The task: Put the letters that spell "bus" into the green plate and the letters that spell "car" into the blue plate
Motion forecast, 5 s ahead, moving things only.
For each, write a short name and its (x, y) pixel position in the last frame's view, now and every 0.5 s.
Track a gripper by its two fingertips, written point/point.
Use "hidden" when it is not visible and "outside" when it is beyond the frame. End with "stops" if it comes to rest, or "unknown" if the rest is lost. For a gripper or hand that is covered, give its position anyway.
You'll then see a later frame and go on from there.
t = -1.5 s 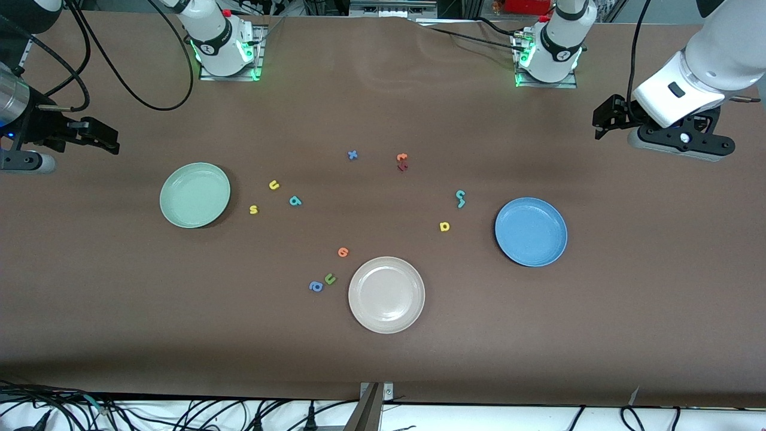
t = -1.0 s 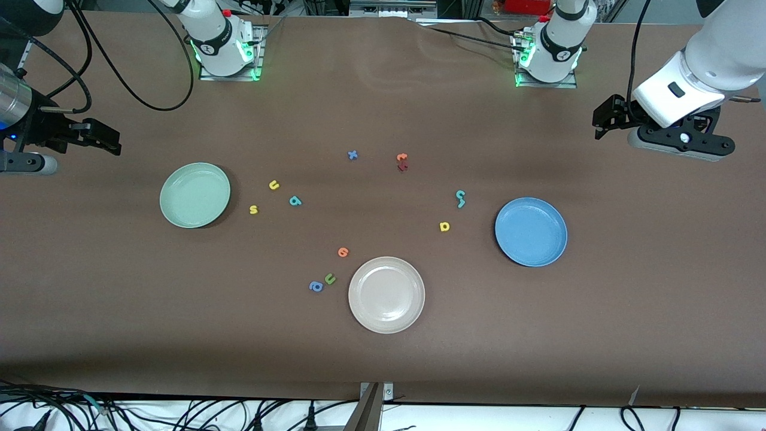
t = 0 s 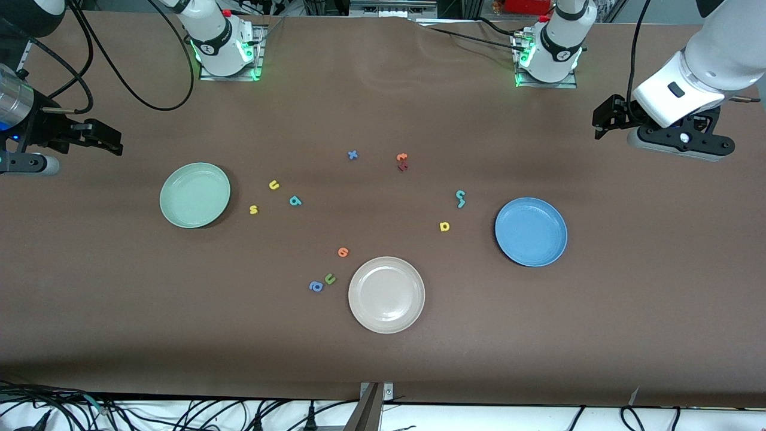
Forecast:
robot's left gripper: (598, 134)/(647, 143) (598, 134)/(647, 143) (598, 134)/(647, 143) (598, 134)/(647, 143) (598, 134)/(647, 143) (598, 134)/(647, 143) (598, 134)/(647, 143) (598, 134)/(647, 143) (598, 134)/(647, 143) (598, 134)/(647, 143) (576, 147)/(620, 157)
robot's right gripper: (70, 149)/(119, 151) (71, 149)/(119, 151) (71, 150)/(120, 151) (71, 149)/(120, 151) (71, 150)/(120, 151) (71, 150)/(120, 152) (71, 150)/(120, 152) (71, 150)/(120, 152) (87, 152)/(133, 154) (146, 162)/(187, 169) (212, 166)/(243, 180)

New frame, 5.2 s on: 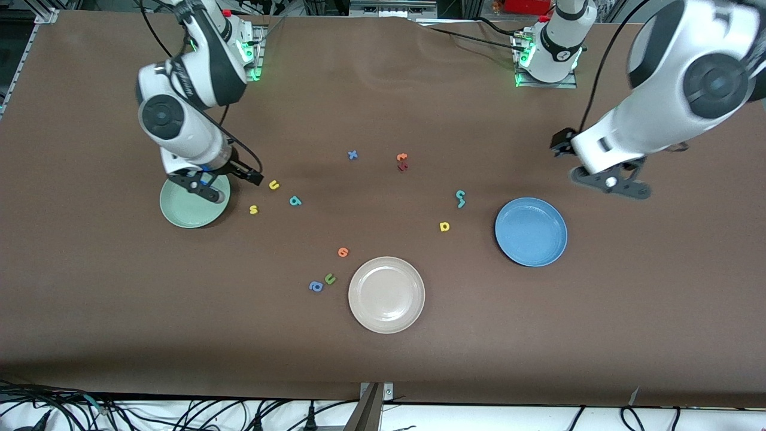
yellow letter u: (274, 184) (274, 184) (274, 184) (274, 184) (274, 184) (274, 185) (272, 186) (268, 186) (220, 180) (189, 188) (191, 196)
robot's left gripper: (557, 154)/(599, 166) (499, 192)/(534, 204) (456, 195)/(488, 205) (450, 206)/(469, 212) (449, 205)/(467, 209) (449, 203)/(465, 207) (457, 204)/(461, 205) (460, 204)/(464, 205) (490, 221)/(494, 222) (517, 233)/(528, 238) (486, 216)/(517, 228)
robot's right gripper: (227, 166)/(256, 181) (253, 166)/(277, 182) (260, 167)/(280, 181) (262, 171)/(281, 186) (267, 173)/(284, 189) (269, 175)/(283, 188) (273, 180)/(280, 186) (272, 181)/(277, 186) (220, 173)/(227, 178) (185, 182)/(193, 185) (181, 189)/(196, 194)

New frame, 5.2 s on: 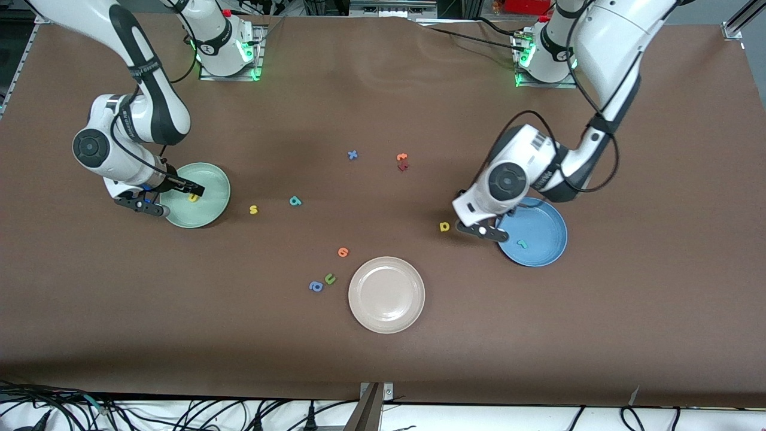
yellow letter s: (253, 210) (253, 210) (253, 210) (253, 210) (253, 210) (253, 210) hidden hidden hidden hidden (176, 190)
robot's left gripper: (466, 203)/(497, 211) (446, 189)/(476, 194) (452, 191)/(466, 195) (456, 192)/(463, 194) (479, 198)/(487, 200) (522, 215)/(530, 218) (518, 219)/(541, 229) (498, 226)/(529, 241) (447, 240)/(475, 255) (428, 224)/(458, 232) (436, 224)/(452, 228)
robot's right gripper: (174, 185)/(200, 193) (210, 185)/(242, 190) (235, 205)/(266, 201) (241, 212)/(268, 206) (243, 214)/(265, 209) (249, 214)/(260, 212) (243, 213)/(250, 211) (182, 191)/(191, 191) (158, 184)/(166, 184) (171, 187)/(179, 186) (158, 186)/(185, 186)

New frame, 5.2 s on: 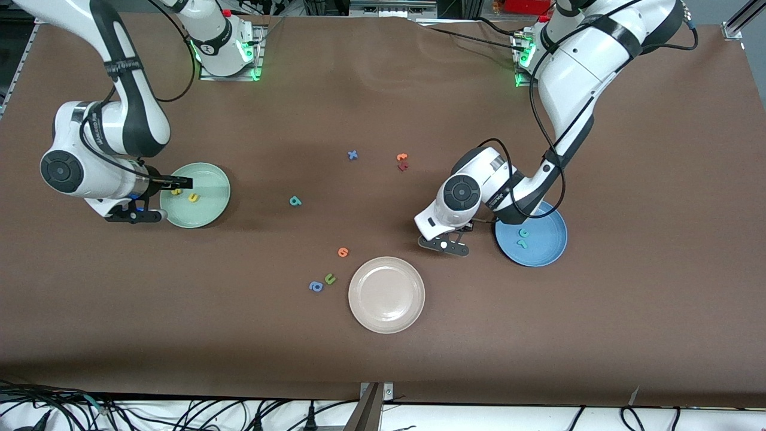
robot's left gripper: (439, 225)/(449, 228) (451, 226)/(461, 228) (509, 234)/(521, 237) (507, 228)/(537, 238) (532, 214)/(573, 223) (599, 185)/(645, 193) (605, 136)/(653, 146) (595, 139)/(643, 151) stops
robot's right gripper: (156, 185)/(189, 185) (212, 183)/(244, 188) (266, 181)/(296, 188) (276, 193)/(303, 198) (283, 200)/(309, 204) (289, 201)/(305, 202) (291, 201)/(304, 202) (286, 199)/(298, 200) (246, 192)/(260, 194) (190, 193)/(204, 194) (191, 191)/(203, 191)

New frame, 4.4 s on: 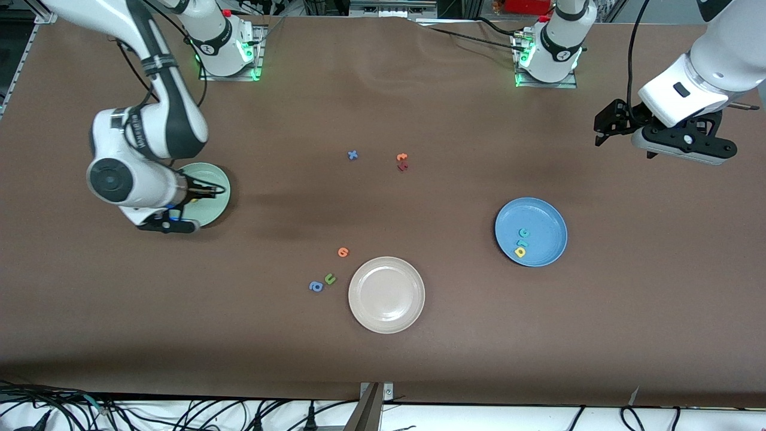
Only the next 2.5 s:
robot's right gripper: (196, 192)/(210, 194) (189, 193)/(201, 193) (192, 187)/(210, 188) (169, 184)/(200, 185) (117, 151)/(156, 153) (81, 141)/(125, 144)

